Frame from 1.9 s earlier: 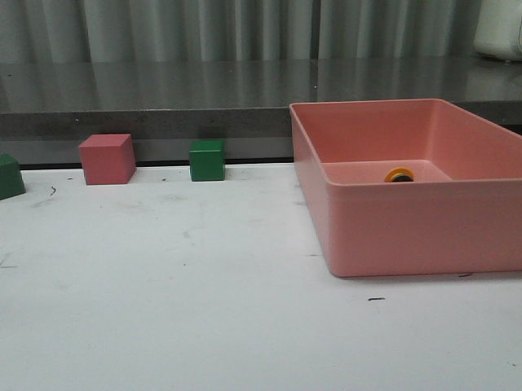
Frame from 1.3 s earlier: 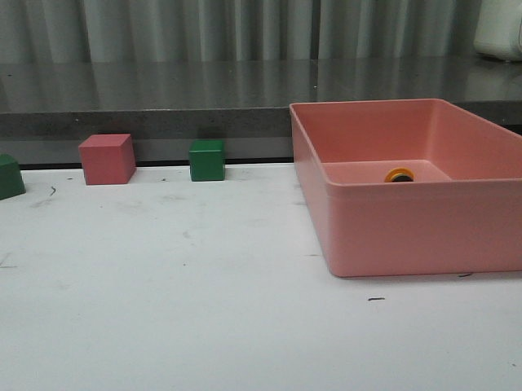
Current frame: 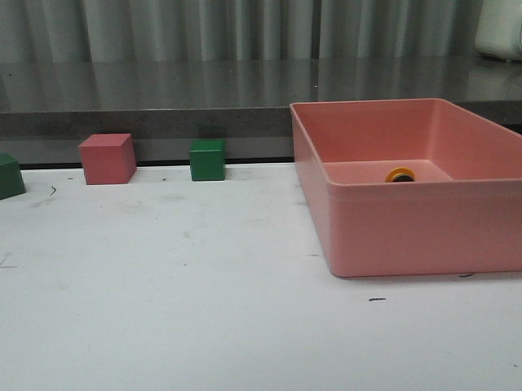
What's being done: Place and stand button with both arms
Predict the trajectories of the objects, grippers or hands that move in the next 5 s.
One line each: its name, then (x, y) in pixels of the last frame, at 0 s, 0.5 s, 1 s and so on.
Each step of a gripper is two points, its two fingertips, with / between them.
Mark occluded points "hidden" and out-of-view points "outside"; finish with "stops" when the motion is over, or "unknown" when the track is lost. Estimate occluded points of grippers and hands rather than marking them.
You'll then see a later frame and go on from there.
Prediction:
yellow-capped push button: (405, 196) (405, 196) (405, 196) (405, 196) (405, 196) hidden hidden (357, 84) (214, 89) (120, 168) (133, 198)
robot's right gripper: outside outside outside (399, 111)/(455, 117) (384, 172)/(438, 176) (385, 201)/(432, 204) (396, 188)/(427, 190) (341, 70)/(372, 73) (172, 80)/(212, 84) (99, 198)/(143, 199) (130, 247)/(169, 247)

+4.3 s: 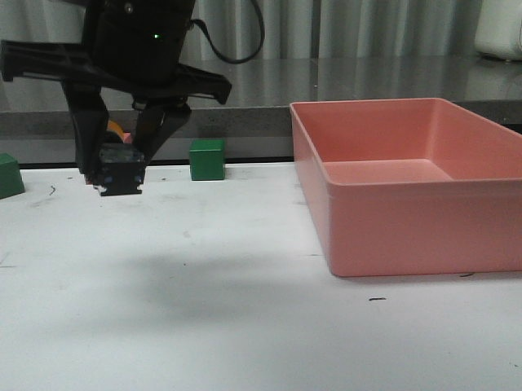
yellow-capped push button: (116, 158) (128, 188) (141, 218) (153, 248) stops
robot's left gripper: outside outside outside outside outside outside outside outside outside outside outside/(22, 109)
robot's right gripper: (90, 167)/(135, 168) (120, 239)/(160, 239) (133, 257)/(171, 256) (132, 231)/(172, 232) (180, 150)/(180, 150) (325, 59)/(325, 59) outside outside stops

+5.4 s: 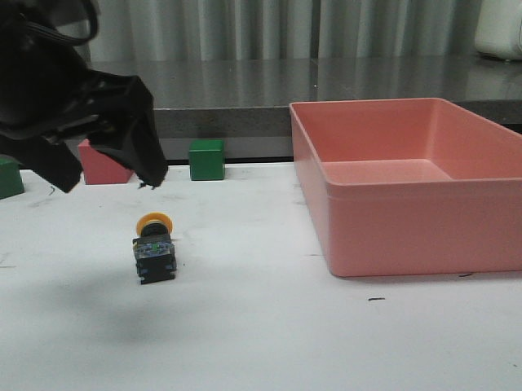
yellow-capped push button: (153, 248) (153, 248) (153, 248) (151, 197) (148, 145) (132, 112) (107, 122) (106, 188) (110, 225) (108, 229) (105, 233)
robot's left gripper: (90, 201)/(155, 198) (117, 241)/(184, 233) (129, 267)/(184, 263) (139, 266)/(175, 263) (143, 183)/(177, 180) (111, 100)/(144, 99) (111, 143)/(140, 148) (112, 194)/(139, 201) (111, 254)/(136, 263) (111, 254)/(136, 262) (108, 254)/(139, 266)

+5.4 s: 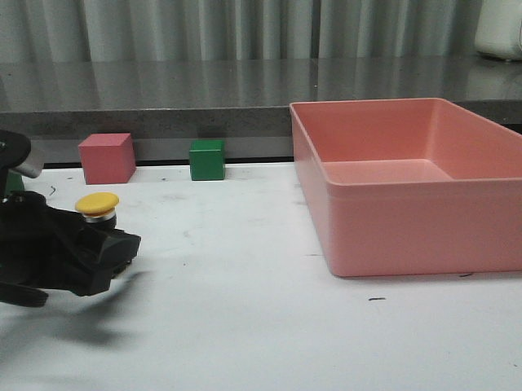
robot's left gripper: (105, 253)/(143, 267) (93, 172)/(136, 186) outside outside stops

